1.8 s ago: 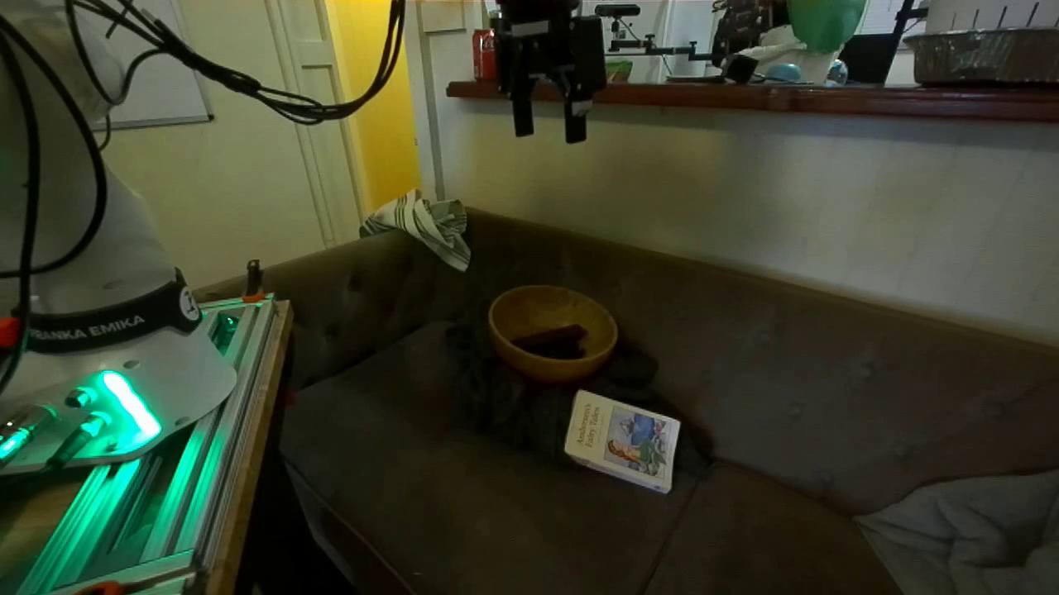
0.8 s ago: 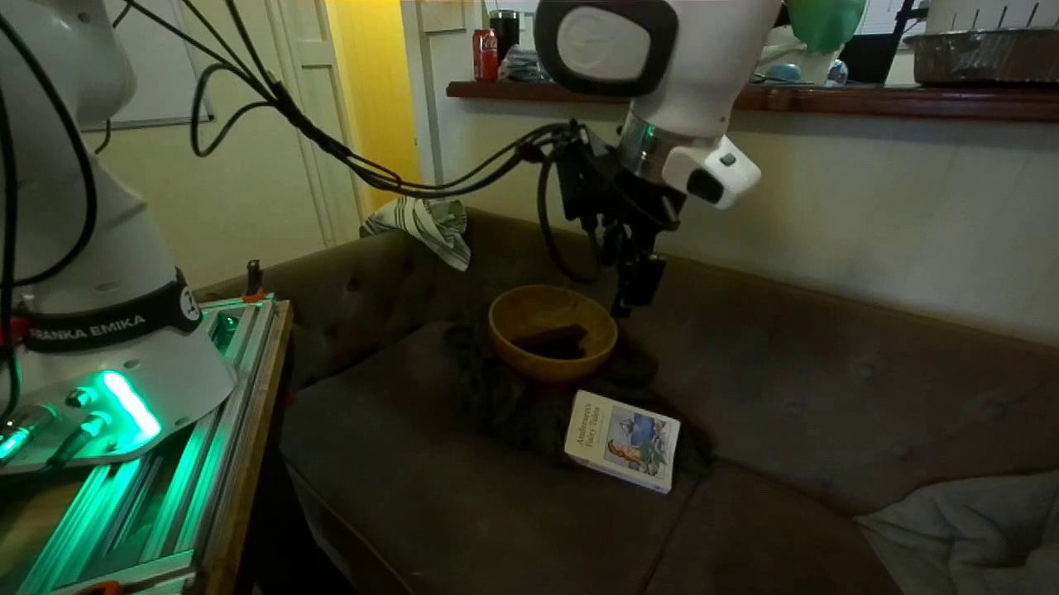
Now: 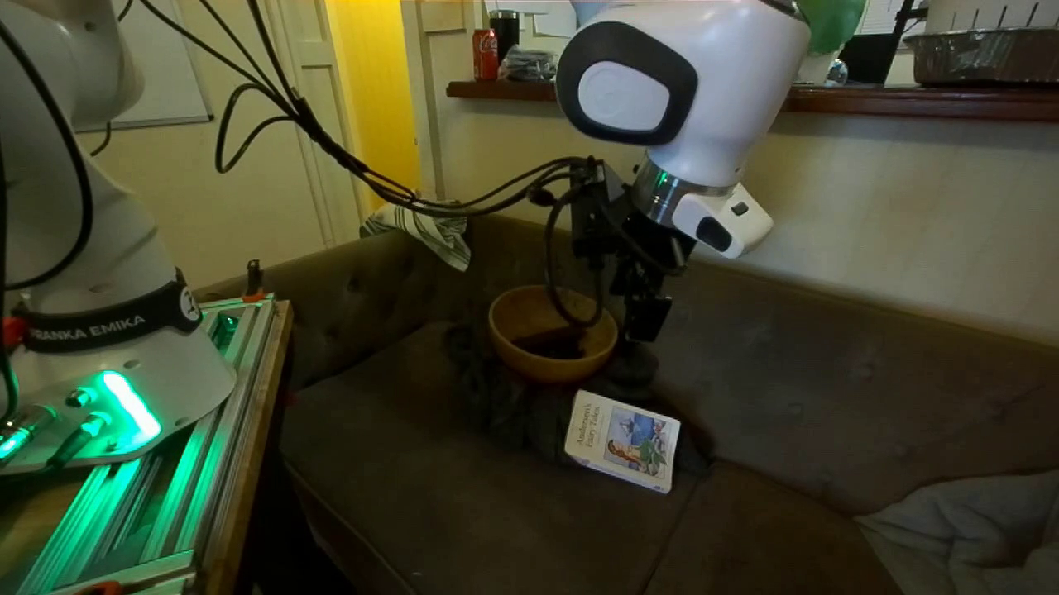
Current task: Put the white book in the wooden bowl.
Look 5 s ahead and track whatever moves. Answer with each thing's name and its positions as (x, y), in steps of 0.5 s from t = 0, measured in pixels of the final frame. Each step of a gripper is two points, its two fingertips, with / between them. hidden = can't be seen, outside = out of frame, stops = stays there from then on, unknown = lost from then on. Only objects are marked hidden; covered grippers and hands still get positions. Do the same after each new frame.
gripper: (625, 346)/(617, 297) (583, 429)/(590, 367) (583, 502)/(600, 438) (604, 453)/(623, 399) (599, 452)/(621, 407) (599, 463)/(624, 423) (599, 472)/(622, 431) (596, 473)/(618, 431) (607, 479)/(626, 437) (616, 477)/(636, 436) (616, 477)/(637, 438)

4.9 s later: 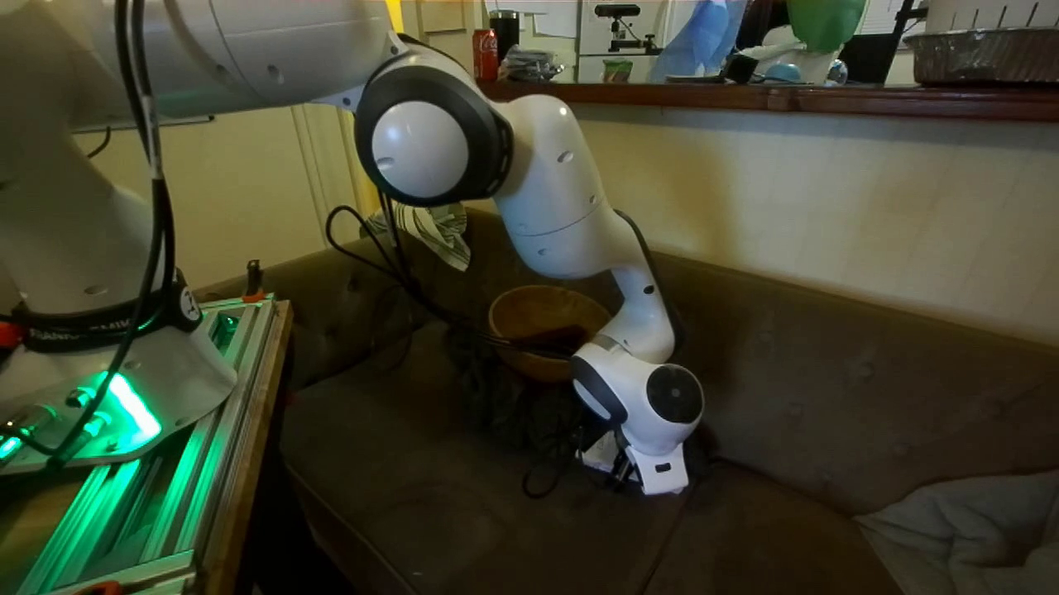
white book: (625, 436) (635, 415) (644, 394) (647, 370) (638, 341) (629, 311) (571, 233) (568, 258) (563, 284) (559, 311) (554, 337)
gripper: (614, 479)/(635, 439) (633, 458)/(652, 419) (664, 425)/(671, 403) (662, 408)/(664, 396) (660, 386)/(659, 373) (631, 319)/(626, 306) (590, 219)/(583, 208) (585, 242)/(580, 231) (575, 289)/(573, 278) (567, 311)/(567, 301) (584, 339)/(582, 309)

